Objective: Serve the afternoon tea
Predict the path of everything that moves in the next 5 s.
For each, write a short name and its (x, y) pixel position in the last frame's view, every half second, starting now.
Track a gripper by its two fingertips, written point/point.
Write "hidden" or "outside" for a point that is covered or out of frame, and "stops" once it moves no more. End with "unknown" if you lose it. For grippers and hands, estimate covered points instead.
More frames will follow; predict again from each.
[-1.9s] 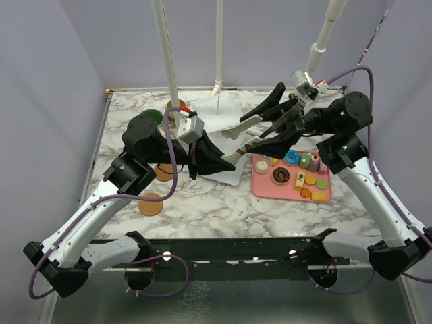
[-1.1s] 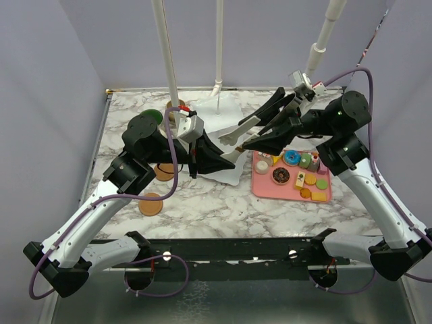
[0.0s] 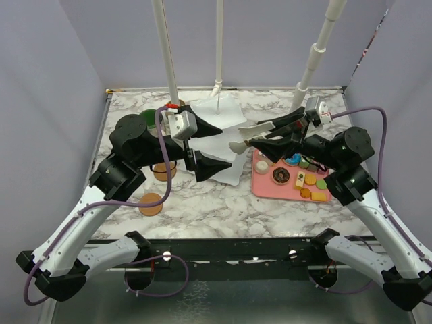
metal tongs with white tips: (269, 131) (280, 138) (288, 147) (287, 157) (288, 165) (288, 168) (287, 169) (287, 170) (281, 166) (263, 153) (251, 144)
chocolate donut: (281, 176) (281, 176) (281, 176) (281, 176) (281, 176) hidden hidden hidden (272, 168) (252, 155) (242, 148)
robot's left gripper: (223, 132)/(232, 163) (206, 114)/(223, 142) (204, 113)/(223, 142) (204, 113)/(223, 142) (203, 113)/(222, 142) (203, 113)/(222, 142) (203, 113)/(222, 143) (201, 113)/(220, 143) (201, 115)/(219, 145) (201, 115)/(219, 145) (199, 118)/(217, 148)
robot's right gripper: (251, 139)/(258, 123) (263, 141)/(274, 135) (276, 144)/(289, 141) (282, 153)/(295, 153) (279, 162)/(293, 162) (279, 164)/(294, 164) (278, 163)/(295, 165) (278, 166)/(293, 168) (280, 164)/(289, 165) (250, 150)/(259, 148) (243, 140)/(251, 138)

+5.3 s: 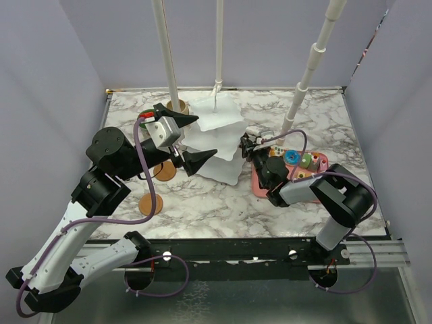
metal tongs with white tips: (248, 143) (246, 142) (247, 142) (249, 144) (249, 144) (249, 144) (249, 146) (250, 147) (249, 151) (247, 155) (246, 158)
robot's right gripper: (241, 137)/(250, 135) (239, 135)/(248, 133) (242, 138)/(251, 137) (240, 140)/(250, 138) (244, 143)/(253, 141) (241, 140)/(250, 138) (238, 142)/(252, 139) (240, 144)/(256, 141) (253, 143)/(263, 142) (245, 149)/(255, 148) (242, 156)/(251, 154)

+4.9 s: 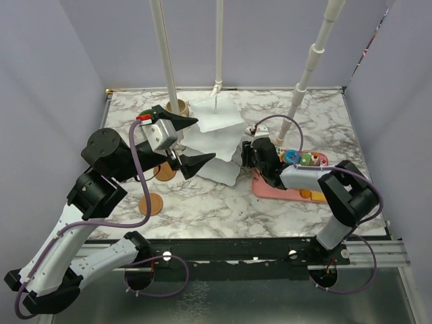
metal tongs with white tips: (246, 158) (246, 162) (247, 165) (250, 165) (257, 170) (262, 180) (265, 190) (264, 195) (258, 189) (248, 177) (230, 161)
robot's left gripper: (199, 121)/(216, 152) (199, 121)/(216, 152) (199, 121)/(216, 152) (200, 121)/(216, 152) (202, 123)/(217, 155) (222, 155)/(222, 186) (241, 180)/(231, 204) (239, 188)/(233, 201) (236, 203)/(236, 204) (233, 197)/(233, 198) (220, 191)/(220, 192)
robot's right gripper: (242, 154)/(251, 153) (245, 157)/(246, 156) (248, 156)/(248, 156) (250, 159)/(250, 159) (256, 161)/(256, 161) (268, 180)/(268, 180) (270, 189)/(270, 189) (267, 193)/(267, 193) (250, 183)/(261, 174) (254, 151)/(267, 129) (251, 145)/(253, 110)

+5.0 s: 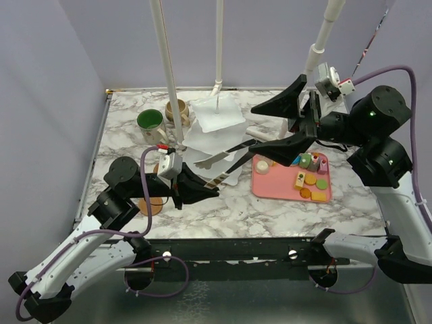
metal tongs with white tips: (228, 160) (229, 155) (241, 147) (244, 144) (246, 146) (246, 147) (259, 143) (274, 144) (289, 145) (299, 149) (299, 149)
robot's left gripper: (220, 191)/(220, 192) (219, 185)/(219, 186) (231, 175)/(231, 176) (233, 174)/(233, 175) (233, 178)/(233, 178) (233, 171)/(233, 179) (221, 146)/(228, 178) (208, 133)/(224, 162) stops
robot's right gripper: (250, 146)/(251, 110) (237, 173)/(231, 144) (229, 168)/(226, 136) (230, 167)/(230, 138) (227, 163)/(228, 134) (229, 158)/(231, 138) (243, 149)/(253, 136) (272, 143)/(288, 140) (283, 140)/(299, 142) (297, 139)/(312, 145) (294, 143)/(308, 148)

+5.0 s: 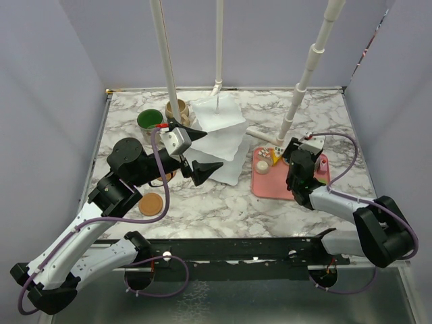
metal tongs with white tips: (299, 149) (298, 148) (297, 147) (298, 148) (280, 147) (259, 146) (244, 147) (243, 148) (248, 154) (263, 154) (283, 151)
blue donut: (292, 158) (292, 158) (290, 157) (290, 159) (272, 160) (252, 162) (237, 159) (234, 158) stops
robot's right gripper: (294, 143)/(308, 148) (295, 140)/(310, 147) (293, 138)/(308, 146) (295, 142)/(306, 147) (291, 143)/(301, 147) (253, 146)/(262, 146) (237, 146)/(246, 144) (234, 147)/(246, 144) (236, 152)/(250, 149) (244, 149)/(258, 146) (273, 143)/(287, 145)

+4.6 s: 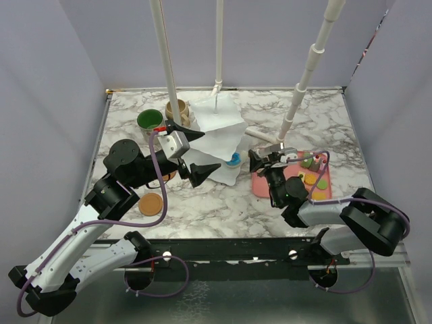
metal tongs with white tips: (267, 154) (289, 149) (289, 149) (287, 148) (288, 148) (290, 147) (278, 152) (251, 159) (236, 162) (235, 162) (240, 162)
yellow cake slice: hidden (275, 156) (275, 156) (275, 156) (275, 156) (275, 155) (261, 161) (235, 171) (222, 173) stops
robot's left gripper: (206, 134)/(221, 163) (206, 135)/(222, 164) (206, 135)/(221, 164) (207, 135)/(222, 164) (207, 135)/(222, 164) (207, 135)/(222, 164) (208, 133)/(224, 159) (205, 119)/(226, 139) (194, 105)/(217, 121) (204, 100)/(220, 117) (215, 106)/(225, 120)
robot's right gripper: (251, 149)/(266, 147) (279, 142)/(294, 145) (282, 145)/(294, 148) (282, 146)/(292, 149) (283, 145)/(291, 148) (286, 145)/(293, 147) (277, 147)/(284, 148) (241, 161)/(247, 160) (226, 162)/(232, 160) (229, 164)/(237, 162) (228, 163)/(240, 160)

